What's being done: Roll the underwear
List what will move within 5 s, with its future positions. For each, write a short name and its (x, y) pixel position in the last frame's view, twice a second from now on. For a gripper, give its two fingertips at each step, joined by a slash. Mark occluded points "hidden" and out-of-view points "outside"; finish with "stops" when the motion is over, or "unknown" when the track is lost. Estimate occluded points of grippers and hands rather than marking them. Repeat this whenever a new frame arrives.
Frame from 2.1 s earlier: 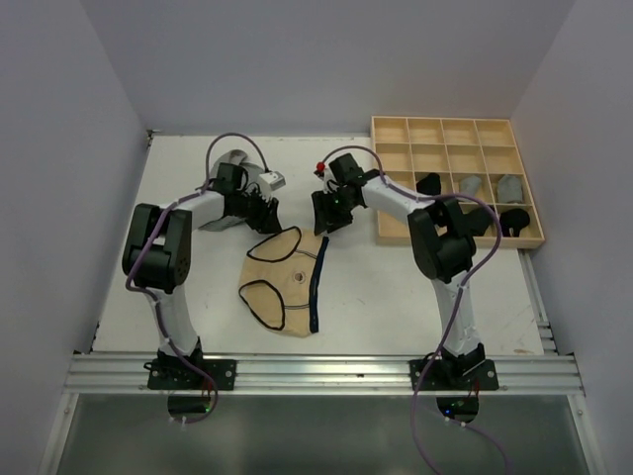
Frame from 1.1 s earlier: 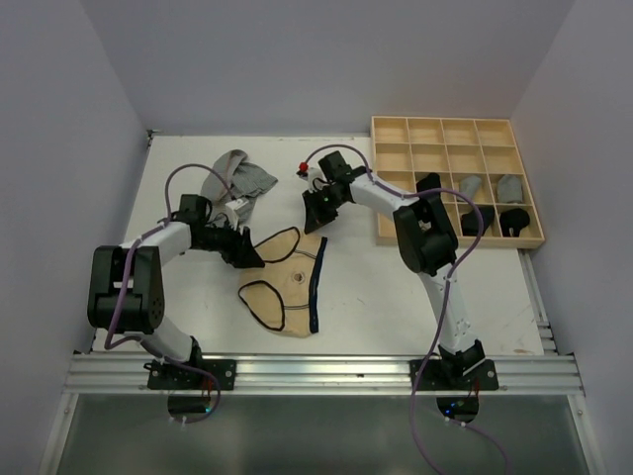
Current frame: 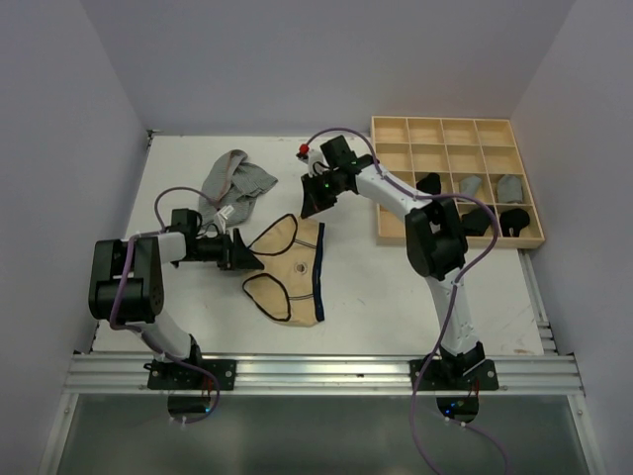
beige underwear with dark trim: (288, 270) (288, 267) (285, 267) (284, 274) (285, 283) (285, 293) (285, 302) (286, 309) (285, 305) (285, 301) (284, 296)
robot's left gripper: (255, 266)/(263, 265) (253, 268)/(260, 263) (250, 267)/(257, 261) (234, 255)/(241, 252) (224, 254)/(231, 249) (224, 255)/(230, 250) (223, 254)/(230, 249) (222, 254)/(229, 248) (220, 249)/(228, 246) (236, 240)/(247, 249) (244, 249)/(253, 259)
robot's right gripper: (303, 216)/(303, 216) (299, 208)/(299, 208) (295, 221)/(295, 221) (290, 233)/(290, 233) (291, 259)/(291, 259) (290, 286)/(290, 286) (286, 311)/(286, 311) (286, 322)/(286, 322) (292, 334)/(294, 330) (303, 290)/(305, 288) (305, 284)/(306, 284)

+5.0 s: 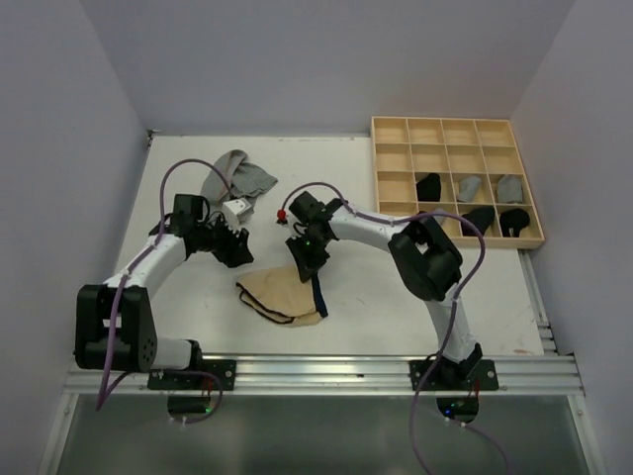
beige underwear with dark trim: (284, 296) (283, 291) (283, 287) (283, 286) (281, 284) (280, 284) (280, 283) (283, 284) stops
robot's left gripper: (243, 248)/(253, 258) (244, 233)/(257, 250) (291, 267)/(298, 285) (301, 284)/(306, 301) (304, 287)/(307, 296) (300, 292)/(301, 294) (310, 282)/(310, 282) (318, 289)/(318, 289) (316, 288)/(322, 302) (266, 232)/(280, 252) (264, 250)/(273, 267)
robot's right gripper: (302, 279)/(304, 279) (297, 247)/(301, 245) (333, 283)/(333, 283) (326, 296)/(326, 296) (317, 301)/(317, 301) (308, 300)/(308, 300) (305, 304)/(305, 304) (308, 306)/(308, 306) (332, 290)/(332, 290) (324, 286)/(329, 288) (324, 286)/(324, 286)

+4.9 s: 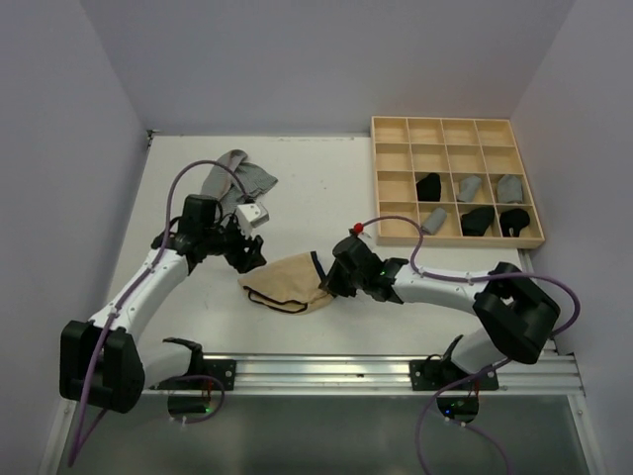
beige underwear with dark trim: (288, 283) (269, 289) (262, 291) (269, 287) (281, 275) stops
robot's left gripper: (255, 245)/(266, 262) (270, 255)/(280, 273) (264, 267)/(267, 283) (269, 287)/(270, 299) (285, 266)/(283, 280) (286, 270)/(284, 279) (286, 284)/(285, 292) (286, 287)/(285, 293) (286, 290)/(285, 292) (288, 279)/(288, 279) (290, 273)/(290, 273)
robot's right gripper: (321, 285)/(321, 285) (303, 297)/(303, 297) (291, 298)/(292, 299) (314, 282)/(315, 282) (333, 281)/(334, 281) (324, 289)/(324, 289) (323, 286)/(323, 286) (324, 286)/(324, 286) (325, 287)/(325, 287) (324, 287)/(324, 287) (311, 287)/(311, 287)

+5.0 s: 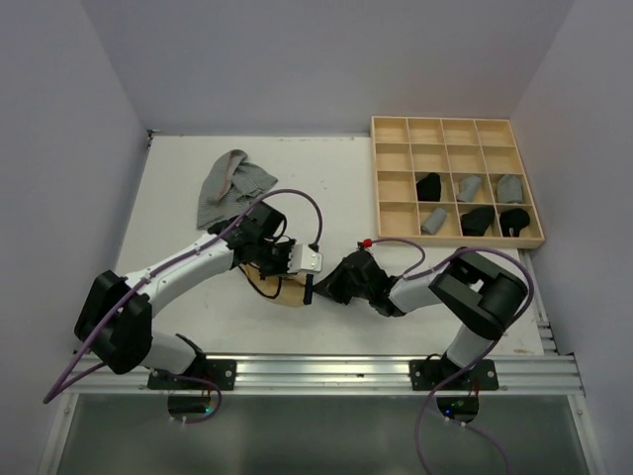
beige underwear with dark trim: (280, 275) (280, 277) (282, 278) (277, 278) (277, 279) (278, 279) (278, 280) (279, 282) (279, 287) (280, 293) (281, 297)
robot's left gripper: (290, 273)/(290, 273) (290, 275)/(290, 275) (293, 268)/(293, 268) (293, 269)/(293, 269) (293, 267)/(293, 267) (293, 264)/(293, 264) (294, 264)/(294, 264) (294, 265)/(294, 265) (291, 278)/(291, 278) (289, 297)/(289, 297) (298, 303)/(298, 303)
robot's right gripper: (313, 288)/(313, 288) (311, 286)/(311, 286) (312, 286)/(312, 286) (305, 284)/(305, 284) (304, 283)/(304, 283) (300, 284)/(300, 284) (298, 278)/(298, 278) (299, 272)/(299, 272) stops

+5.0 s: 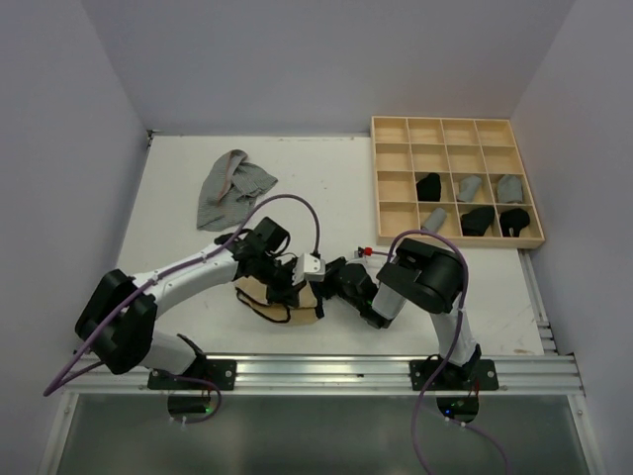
beige underwear with dark trim: (281, 298) (284, 299) (286, 300) (288, 299) (288, 299) (285, 295) (283, 286) (279, 280) (275, 273) stops
robot's left gripper: (299, 305)/(299, 305) (302, 318)/(302, 319) (304, 316)/(304, 319) (307, 304)/(306, 319) (284, 257)/(287, 269) (266, 273)/(270, 277) (260, 234)/(265, 242) (254, 264)/(257, 267) (252, 245)/(255, 247) (253, 248)/(255, 255) (273, 275)/(274, 277)
robot's right gripper: (300, 271)/(300, 271) (300, 271)/(300, 271) (312, 276)/(313, 277) (327, 277)/(327, 278) (307, 273)/(310, 274) (301, 284)/(304, 285) (303, 275)/(308, 277) (285, 266)/(290, 268) (294, 261)/(296, 263) (275, 254)/(278, 255) (285, 287)/(287, 288)

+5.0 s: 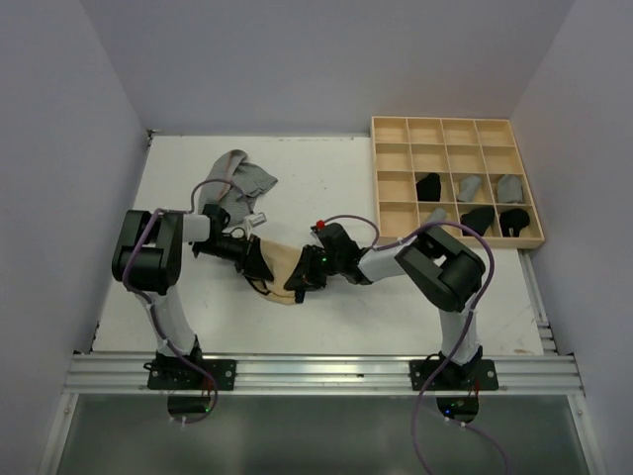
beige underwear with dark trim: (273, 270) (273, 270) (271, 269) (269, 270) (269, 272) (269, 281) (269, 289) (270, 295) (271, 292) (270, 287) (268, 287)
robot's left gripper: (272, 275)/(274, 277) (263, 247)/(266, 259) (266, 282)/(265, 303) (271, 291)/(267, 305) (269, 302)/(269, 302) (272, 310)/(272, 310) (280, 296)/(280, 296) (282, 295)/(281, 296) (284, 290)/(284, 291) (285, 282)/(285, 282) (284, 283)/(283, 286)
robot's right gripper: (285, 287)/(287, 288) (285, 272)/(288, 273) (285, 291)/(288, 292) (283, 292)/(285, 293) (288, 293)/(290, 293) (283, 269)/(286, 269) (279, 285)/(282, 285) (286, 282)/(288, 282) stops

